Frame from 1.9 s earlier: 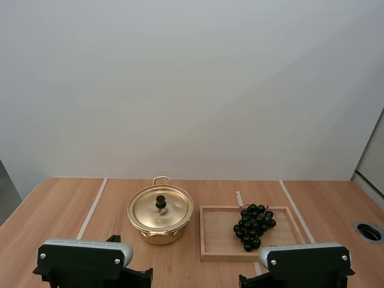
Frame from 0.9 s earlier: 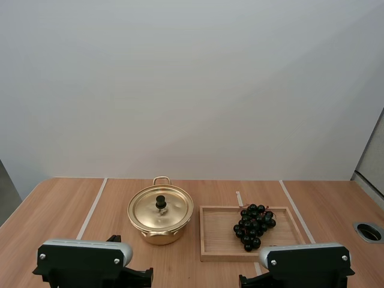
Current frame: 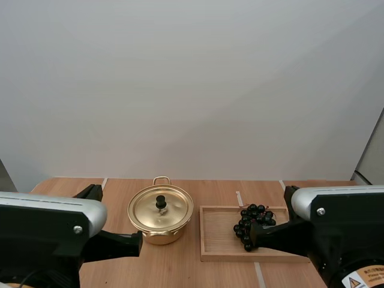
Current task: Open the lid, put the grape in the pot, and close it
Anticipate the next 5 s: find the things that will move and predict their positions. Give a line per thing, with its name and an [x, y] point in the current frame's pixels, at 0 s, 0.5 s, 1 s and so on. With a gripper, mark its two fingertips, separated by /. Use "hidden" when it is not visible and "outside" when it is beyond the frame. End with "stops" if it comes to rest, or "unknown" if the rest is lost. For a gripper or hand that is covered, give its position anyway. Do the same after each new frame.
gold pot lid with black knob: [160, 208] [160, 208] [160, 208] [160, 208] [160, 207] [159, 203] [157, 200] [149, 166] [131, 87] [116, 22] [113, 18]
robot's left gripper: [97, 191]/[97, 191] [79, 198]/[121, 202] [127, 177]/[158, 192] [146, 181]/[168, 194] [155, 190]/[174, 202] [156, 192]/[169, 201] [160, 197]/[167, 202] [153, 148]/[161, 155] [133, 55]/[146, 64] outside/[125, 12] outside/[123, 8]
robot's right gripper: [286, 191]/[286, 191] [258, 201]/[301, 199] [244, 203]/[280, 203] [242, 204]/[277, 209] [242, 204]/[277, 209] [242, 204]/[277, 209] [242, 204]/[277, 209] [242, 204]/[277, 209] [239, 204]/[274, 210] [235, 206]/[265, 213] [235, 212]/[263, 219]

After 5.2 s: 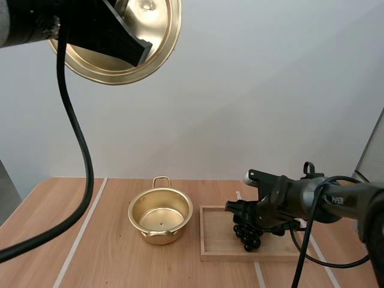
gold pot lid with black knob: [113, 18] [113, 18] [113, 18] [113, 18] [113, 18] [113, 18] [113, 18] [113, 17] [113, 20] [123, 58] [145, 134]
bunch of dark grapes: [254, 226] [257, 225] [259, 215] [241, 177] [193, 171] [162, 187] [160, 208] [155, 215] stops
robot's left gripper: outside/[123, 8] outside/[123, 8] outside/[123, 8] outside/[123, 8] outside/[123, 8] outside/[123, 8] outside/[123, 8] outside/[123, 8] outside/[121, 2] [114, 30]/[131, 43] [142, 110]/[153, 118]
robot's right gripper: [235, 219]/[262, 226] [238, 221]/[260, 226] [241, 210]/[255, 213] [222, 170]/[235, 172] [175, 168]/[188, 163] [149, 192]/[160, 185] [151, 212]/[161, 204] [147, 217]/[168, 200] [174, 186]/[178, 184] [218, 179]/[218, 179] [262, 197]/[263, 197]

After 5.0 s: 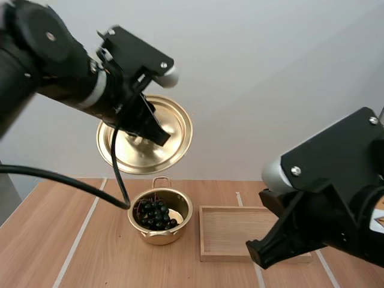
gold pot lid with black knob: [145, 134] [154, 197] [157, 201] [159, 207] stops
robot's left gripper: [142, 110]/[153, 118] [155, 181]/[162, 188] [158, 191]/[165, 196] [158, 193]/[166, 200] [155, 183]/[174, 199] [157, 169]/[159, 170] [133, 149]/[134, 150] [110, 155]/[111, 155] [107, 191]/[108, 191] [113, 219]/[114, 219] [119, 239]/[119, 239]
robot's right gripper: [262, 197]/[263, 197] [275, 200]/[275, 200] [276, 200]/[276, 200] [276, 200]/[276, 200] [276, 200]/[276, 200] [276, 200]/[276, 200] [275, 200]/[275, 200] [305, 171]/[305, 171] [289, 185]/[289, 185] [271, 234]/[272, 234] [273, 246]/[273, 246]

